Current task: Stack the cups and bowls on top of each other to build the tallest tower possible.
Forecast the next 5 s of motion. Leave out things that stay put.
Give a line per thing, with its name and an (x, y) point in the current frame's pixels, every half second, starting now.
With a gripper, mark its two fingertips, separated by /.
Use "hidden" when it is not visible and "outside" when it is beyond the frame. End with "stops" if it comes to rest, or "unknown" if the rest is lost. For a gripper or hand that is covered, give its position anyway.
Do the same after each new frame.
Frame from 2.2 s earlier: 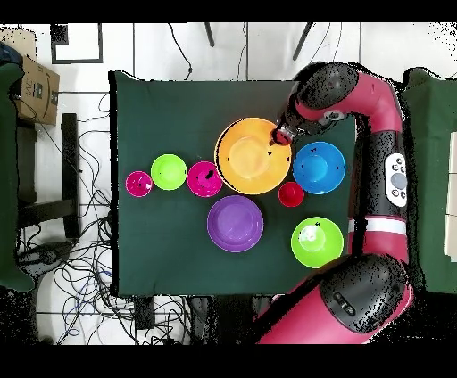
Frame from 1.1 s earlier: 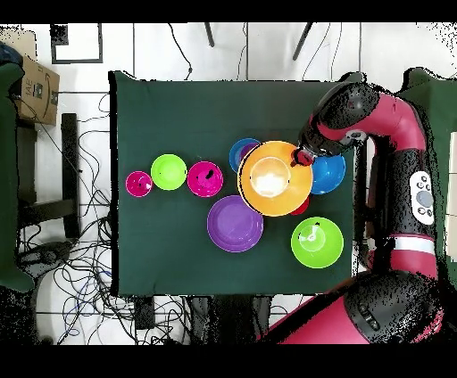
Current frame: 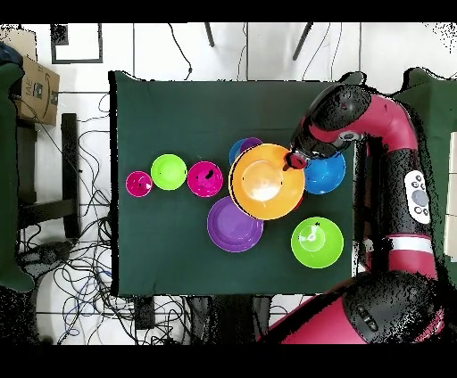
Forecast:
large orange bowl: (267, 181) (262, 182) (260, 183) (262, 183) (261, 172) (252, 164) (251, 165) (256, 171) (256, 168) (253, 163) (251, 158)
gripper: (286, 167)/(286, 167) (280, 166)/(280, 166) (272, 163)/(272, 163) (276, 160)/(276, 160) (278, 152)/(278, 152) (273, 150)/(273, 150) (272, 151)/(272, 151) (272, 152)/(272, 152) (273, 151)/(273, 151) (274, 147)/(274, 147) (272, 144)/(272, 144)

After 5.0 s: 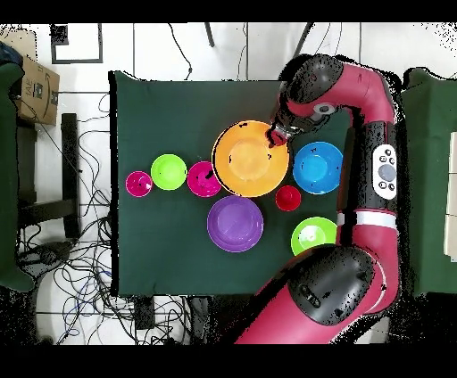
large orange bowl: (251, 158) (252, 160) (254, 162) (255, 163) (256, 165) (256, 167) (262, 173) (261, 173) (259, 171) (251, 167) (240, 166)
gripper: (272, 144)/(272, 144) (273, 145)/(273, 145) (275, 147)/(275, 147) (276, 148)/(276, 148) (275, 149)/(275, 149) (274, 151)/(274, 151) (272, 150)/(272, 150) (271, 150)/(271, 150) (270, 148)/(270, 148) (264, 145)/(264, 145) (258, 149)/(258, 149)

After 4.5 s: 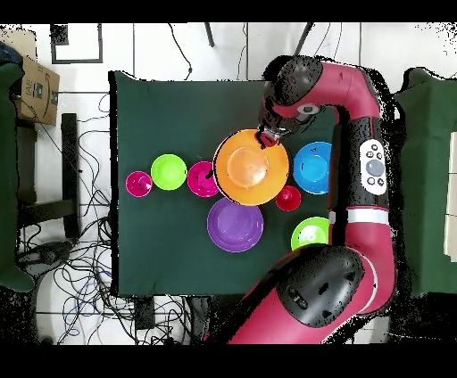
large orange bowl: (251, 167) (240, 166) (239, 165) (243, 158) (249, 159) (258, 168) (263, 170) (264, 170) (258, 169) (239, 162) (229, 163)
gripper: (264, 145)/(264, 145) (257, 149)/(257, 149) (259, 148)/(259, 148) (266, 143)/(266, 143) (271, 144)/(271, 144) (272, 149)/(272, 149) (273, 150)/(273, 150) (273, 150)/(273, 150) (270, 149)/(270, 149) (260, 147)/(260, 147) (253, 150)/(253, 150)

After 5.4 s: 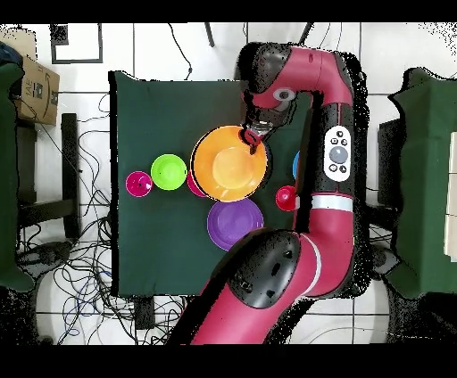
large orange bowl: (228, 163) (231, 163) (238, 161) (246, 159) (250, 160) (252, 164) (251, 166) (250, 167) (247, 167) (241, 165) (237, 161)
gripper: (254, 151)/(254, 151) (255, 151)/(255, 151) (262, 149)/(262, 149) (270, 148)/(270, 148) (276, 149)/(276, 149) (275, 152)/(275, 152) (271, 153)/(271, 153) (270, 154)/(270, 154) (268, 154)/(268, 154) (262, 152)/(262, 152) (258, 146)/(258, 146)

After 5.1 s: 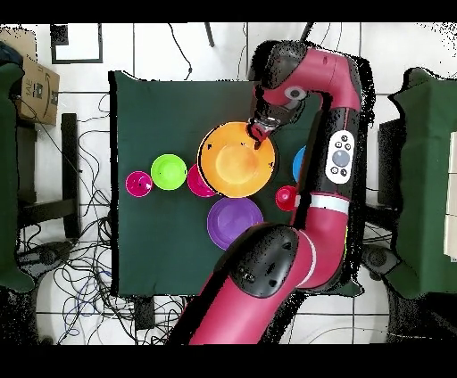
large orange bowl: (236, 160) (241, 159) (243, 158) (246, 156) (252, 160) (267, 170) (273, 174) (273, 174) (272, 175) (253, 166) (260, 169)
gripper: (258, 145)/(258, 145) (260, 143)/(260, 143) (261, 141)/(261, 141) (268, 141)/(268, 141) (268, 151)/(274, 146) (266, 153)/(273, 145) (264, 152)/(271, 144) (265, 152)/(271, 144) (268, 148)/(270, 146) stops

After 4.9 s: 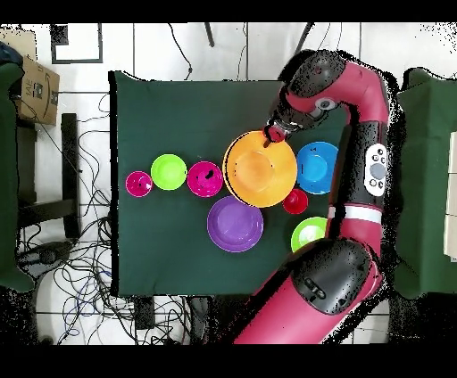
large orange bowl: (260, 168) (260, 171) (255, 173) (249, 175) (231, 170) (225, 159) (229, 153) (233, 150) (238, 153) (245, 159) (245, 164)
gripper: (266, 143)/(266, 143) (268, 146)/(268, 146) (266, 150)/(266, 150) (261, 151)/(261, 151) (249, 149)/(249, 149) (245, 140)/(245, 140) (250, 133)/(250, 133) (256, 131)/(256, 131) (260, 136)/(260, 136) (266, 142)/(266, 142) (267, 147)/(267, 147)

